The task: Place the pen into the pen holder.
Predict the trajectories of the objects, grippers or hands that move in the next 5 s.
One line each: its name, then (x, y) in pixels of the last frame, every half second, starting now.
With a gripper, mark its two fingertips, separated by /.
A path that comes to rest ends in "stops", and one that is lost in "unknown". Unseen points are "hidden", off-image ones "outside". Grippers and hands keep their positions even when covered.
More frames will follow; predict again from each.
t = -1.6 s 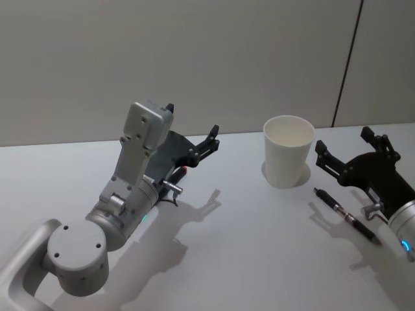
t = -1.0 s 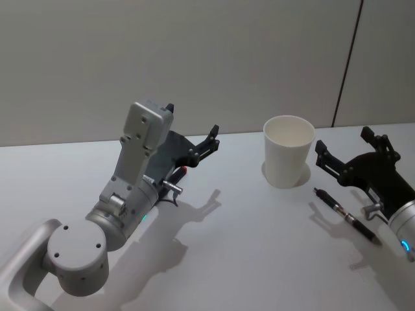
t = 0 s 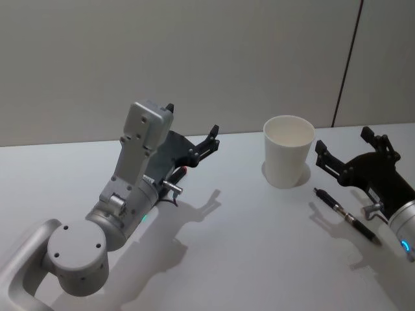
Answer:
robot's right gripper: (319, 144)/(363, 130) (319, 144)/(363, 130) (318, 153)/(362, 137) (335, 174)/(379, 158) (346, 196)/(389, 180) (346, 203)/(388, 187) (345, 205)/(387, 189) (338, 208)/(379, 192) (333, 211)/(373, 195) (325, 216)/(364, 199) (322, 220)/(360, 203)

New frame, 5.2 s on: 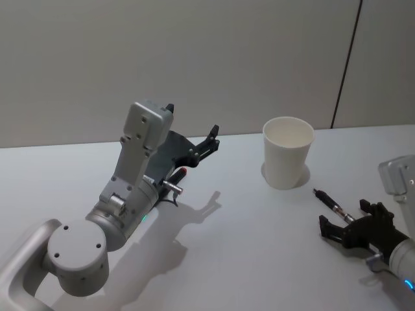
black and silver ballpoint pen: (348, 216) (348, 216) (348, 216) (348, 216) (348, 216) (348, 216) (348, 216) (348, 215) (348, 213) (348, 195) (352, 165)
robot's right gripper: (322, 221)/(360, 204) (323, 221)/(359, 207) (325, 221)/(358, 208) (330, 216)/(360, 205) (333, 213)/(359, 204) (335, 212)/(357, 204) (337, 211)/(355, 205) (344, 210)/(350, 208) (344, 208)/(350, 206) (344, 193)/(350, 191) (349, 165)/(355, 162)

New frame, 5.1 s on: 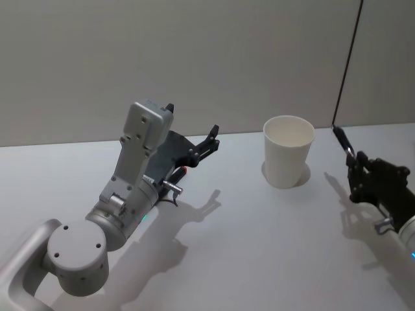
black and silver ballpoint pen: (353, 159) (344, 128) (335, 98) (326, 67) (301, 73) (287, 80) (280, 85) (279, 143) (280, 157) stops
robot's right gripper: (350, 158)/(357, 155) (358, 115)/(365, 112) (348, 74)/(355, 71) (323, 70)/(330, 67) (297, 75)/(303, 72) (284, 82)/(289, 78) (277, 87)/(282, 84) (267, 92)/(286, 79) (260, 98)/(296, 73) (290, 90)/(333, 67) (304, 94)/(348, 73)

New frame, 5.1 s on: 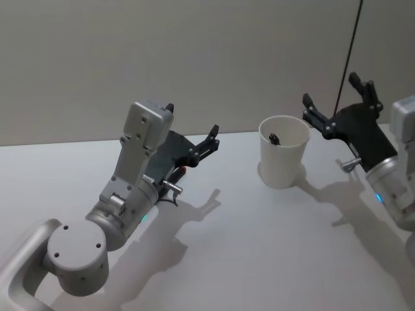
robot's left gripper: (172, 109)/(214, 130) (172, 109)/(214, 130) (172, 109)/(214, 130) (172, 109)/(214, 130) (173, 115)/(213, 136) (163, 125)/(202, 147) (160, 140)/(195, 164) (152, 159)/(184, 184) (141, 179)/(172, 201) (136, 189)/(166, 210) (135, 197)/(165, 217)
robot's right gripper: (307, 97)/(351, 76) (318, 118)/(363, 102) (319, 141)/(363, 127) stops

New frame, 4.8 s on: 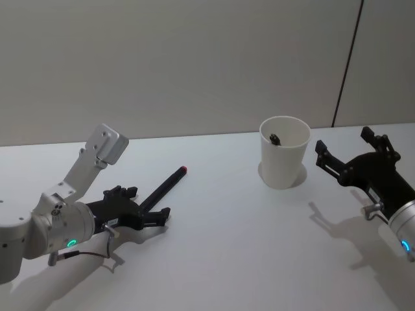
black marker with red ends: (159, 195) (159, 195) (159, 195) (159, 195) (159, 195) (159, 195) (159, 195) (160, 194) (160, 194) (159, 168) (169, 136)
robot's left gripper: (135, 194)/(165, 215) (135, 199)/(165, 219) (137, 201)/(165, 220) (138, 202)/(164, 219) (139, 202)/(160, 216) (140, 203)/(158, 214) (142, 204)/(155, 212) (144, 206)/(151, 210) (144, 205)/(151, 208) (143, 183)/(150, 187) (149, 151)/(156, 155)

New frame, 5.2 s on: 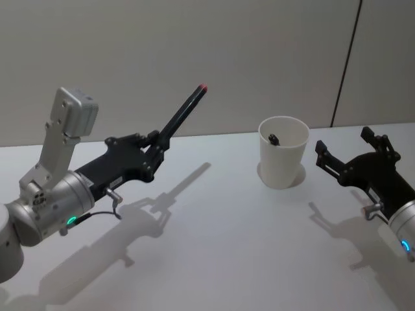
black marker with red ends: (175, 122) (222, 98) (265, 91) (284, 97) (289, 103) stops
robot's left gripper: (160, 138)/(167, 143) (203, 117)/(210, 123) (243, 111)/(250, 118) (261, 116)/(267, 124) (264, 121)/(271, 129) stops
robot's right gripper: (319, 144)/(363, 130) (319, 144)/(363, 130) (319, 144)/(363, 130) (319, 144)/(363, 130) (319, 144)/(363, 130) (316, 139)/(359, 125) (314, 126)/(353, 116) (314, 122)/(342, 117) (320, 109)/(338, 112) (324, 93)/(342, 102) (310, 95)/(327, 103)

